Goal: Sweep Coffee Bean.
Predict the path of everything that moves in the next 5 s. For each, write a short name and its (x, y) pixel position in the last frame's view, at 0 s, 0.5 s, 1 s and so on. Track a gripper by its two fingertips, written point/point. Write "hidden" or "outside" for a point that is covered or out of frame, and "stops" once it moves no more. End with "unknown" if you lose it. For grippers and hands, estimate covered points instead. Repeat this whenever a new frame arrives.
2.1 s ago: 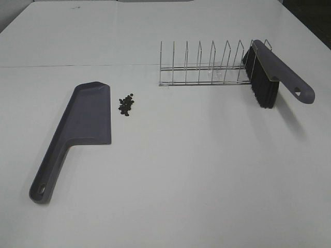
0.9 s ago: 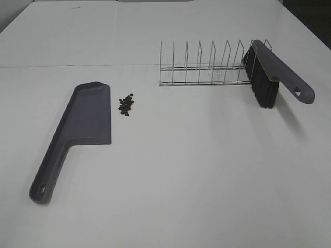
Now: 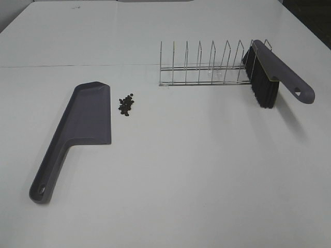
left gripper: outside outside outside outside outside outside outside (7, 127)/(21, 123) (27, 164)/(56, 160) (40, 163)/(69, 163) (40, 164)/(65, 165)

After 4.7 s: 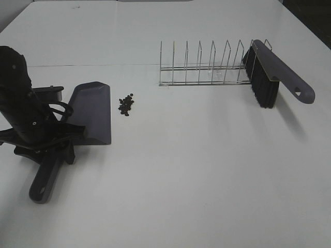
grey dustpan: (76, 133) (73, 134) (70, 130) (66, 106) (65, 106) (66, 106) (66, 106) (66, 106) (66, 106) (66, 106) (64, 109)
grey brush with black bristles: (274, 75) (274, 75) (274, 75) (274, 75) (274, 75) (274, 75) (274, 75) (274, 75) (275, 75) (288, 47) (295, 31)
left gripper: (42, 164)/(71, 164) (39, 164)/(63, 165) (34, 160)/(55, 162) (30, 139)/(51, 142) (29, 139)/(50, 142) (29, 139)/(50, 142) (29, 139)/(50, 142) (29, 139)/(50, 142) (29, 139)/(50, 142) (29, 139)/(50, 142) (27, 142)/(48, 145)
right gripper: outside outside outside outside outside outside (265, 39)/(297, 36) (258, 59)/(286, 56) (259, 71)/(278, 67) (273, 46)/(290, 42) (279, 30)/(297, 26)

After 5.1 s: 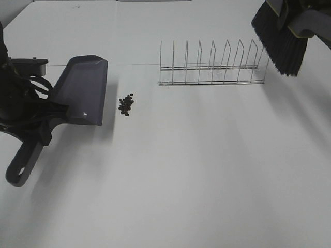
grey dustpan: (63, 111) (59, 134) (65, 136) (69, 136) stops
grey brush with black bristles: (295, 30) (258, 76) (221, 100) (183, 112) (139, 117) (111, 102) (147, 57) (234, 23) (290, 41) (299, 72) (291, 78)
pile of coffee beans: (126, 105) (126, 105) (126, 105) (120, 107) (93, 117) (77, 125) (75, 127) stops
left gripper: (26, 143)/(47, 146) (22, 162)/(41, 166) (29, 165)/(48, 168) (33, 165)/(53, 168) stops
right gripper: (280, 29)/(298, 25) (237, 74)/(256, 69) (201, 97)/(218, 92) (164, 109)/(181, 105) (121, 113)/(139, 109) (93, 98)/(111, 93) (127, 52)/(146, 48) (212, 18)/(232, 13) (272, 39)/(290, 34) (283, 72)/(300, 67) (276, 77)/(292, 73)

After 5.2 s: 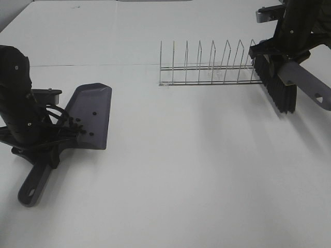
grey dustpan: (70, 136) (70, 136) (73, 134) (82, 131) (90, 133) (95, 135) stops
grey brush with black bristles: (287, 78) (279, 77) (277, 77) (274, 77) stops
pile of coffee beans: (75, 127) (75, 127) (77, 125) (83, 123) (92, 126) (96, 128) stops
left gripper: (35, 165)/(54, 168) (35, 165)/(54, 168) (39, 164)/(58, 166) (48, 162)/(69, 163) (57, 164)/(84, 164) (57, 157)/(89, 156) (41, 140)/(74, 137) (0, 124)/(10, 120) outside outside outside
right gripper: (273, 76)/(289, 72) (262, 71)/(284, 68) (259, 60)/(294, 59) (257, 48)/(296, 47) (251, 44)/(290, 46) (251, 37)/(291, 39) (259, 29)/(301, 31) (285, 64)/(326, 66) (319, 125)/(330, 127) outside outside

